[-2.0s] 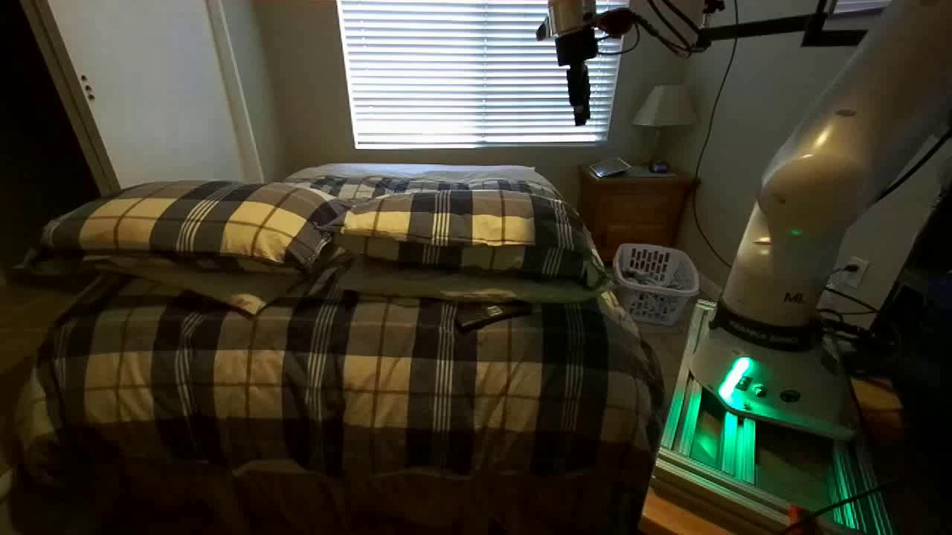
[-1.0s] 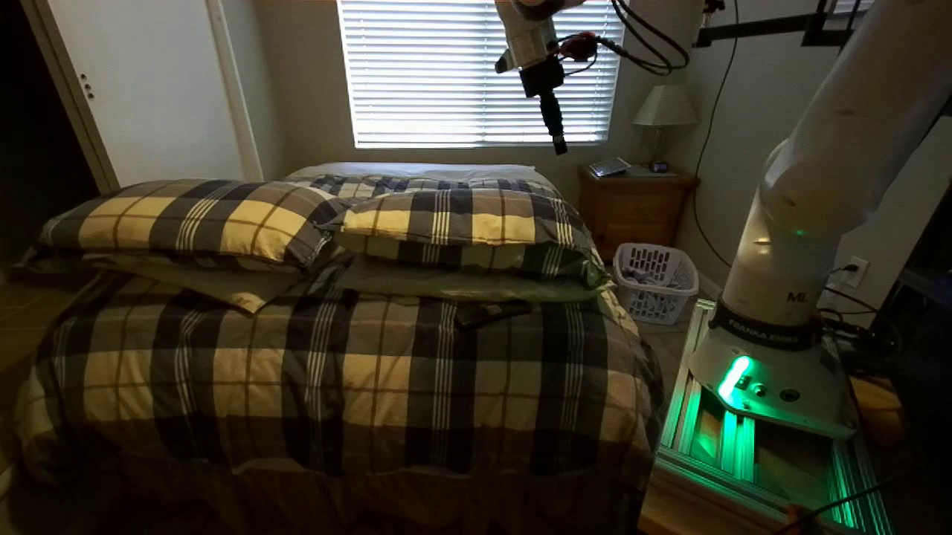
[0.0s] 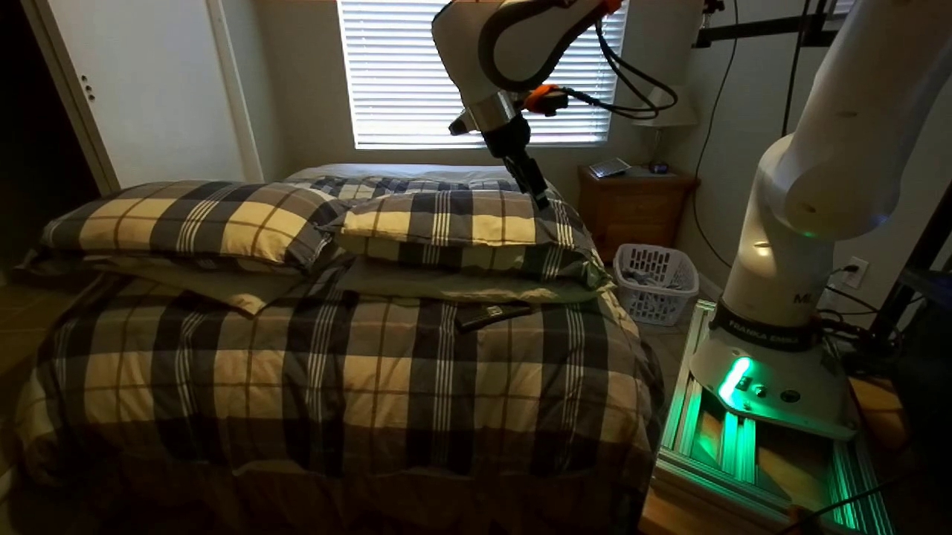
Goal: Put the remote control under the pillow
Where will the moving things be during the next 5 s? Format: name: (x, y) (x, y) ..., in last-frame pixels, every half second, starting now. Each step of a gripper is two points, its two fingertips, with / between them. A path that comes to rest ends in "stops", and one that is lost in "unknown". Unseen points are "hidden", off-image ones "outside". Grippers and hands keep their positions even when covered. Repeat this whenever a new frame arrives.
gripper: (527, 190)/(543, 206) (527, 190)/(543, 206) (525, 213)/(544, 231) (491, 245)/(512, 266) (486, 265)/(506, 285) (487, 266)/(506, 287) (481, 283)/(500, 304) (473, 299)/(492, 320) (469, 309)/(484, 327) stops

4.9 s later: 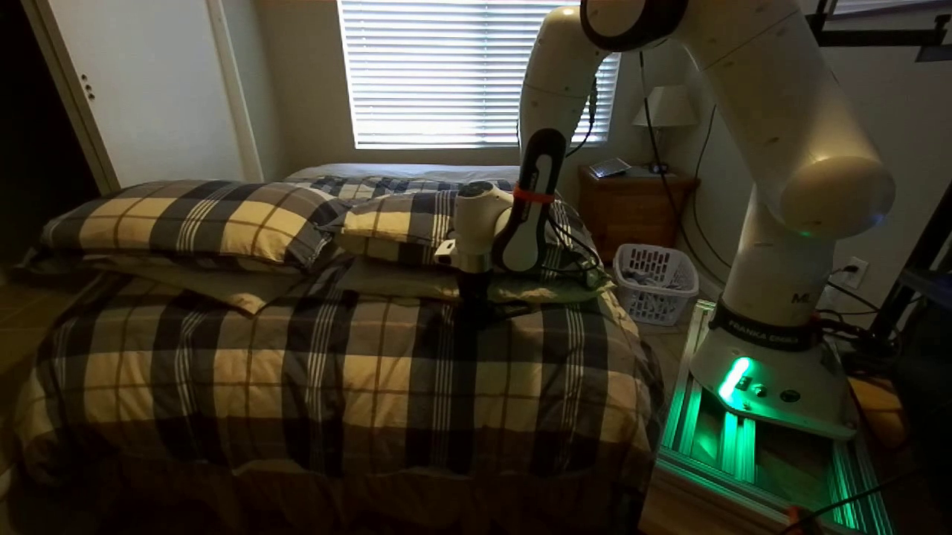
gripper: (470, 315)/(480, 327) (469, 315)/(479, 327) (466, 313)/(477, 325) (460, 310)/(472, 322) (465, 306)/(480, 318) (472, 297)/(494, 314) (476, 307)/(499, 323) (473, 312)/(496, 328) stops

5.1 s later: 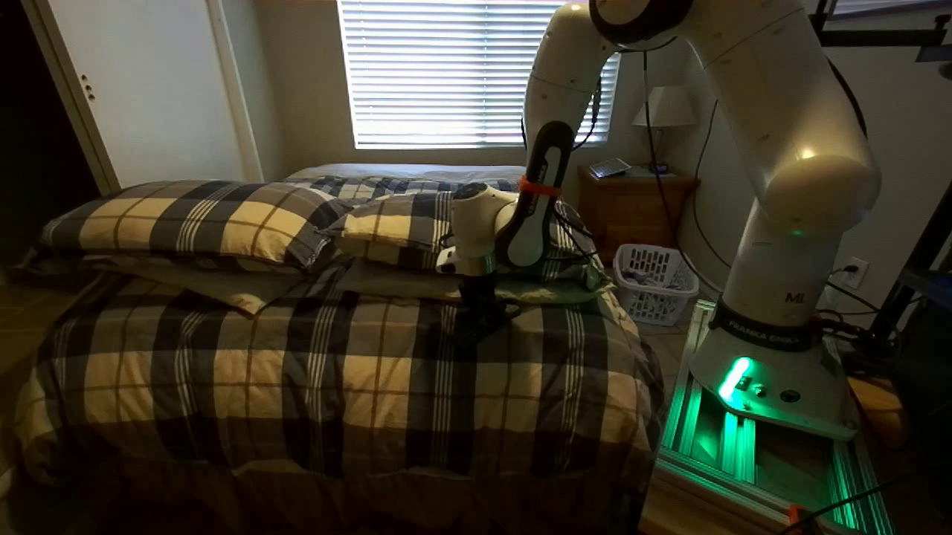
black remote control: (486, 324) (485, 327) (482, 318) (476, 302) (469, 285) (464, 269) (465, 258) (465, 257) (462, 259) stops
gripper: (478, 321)/(491, 331) (478, 321)/(493, 329) (478, 306)/(495, 311) (469, 287)/(488, 291) (464, 278)/(483, 282) (457, 263)/(473, 273) (455, 251)/(466, 264) (457, 259)/(463, 273) (454, 253)/(458, 266) (455, 247)/(458, 268) (450, 249)/(453, 273)

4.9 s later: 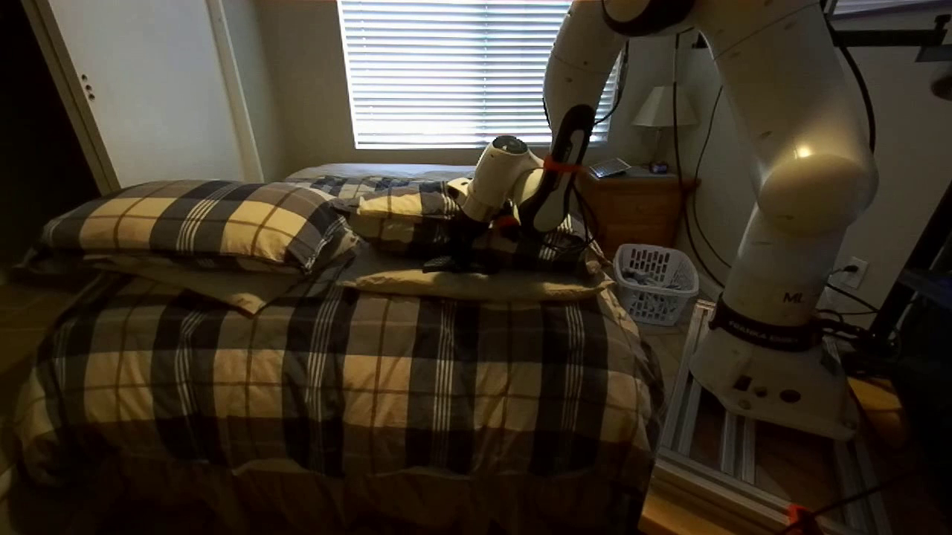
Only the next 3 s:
gripper: (451, 248)/(454, 272) (443, 264)/(447, 288) (444, 281)/(448, 305) (449, 255)/(450, 280) (459, 213)/(455, 238) (468, 184)/(458, 210) (476, 167)/(460, 192)

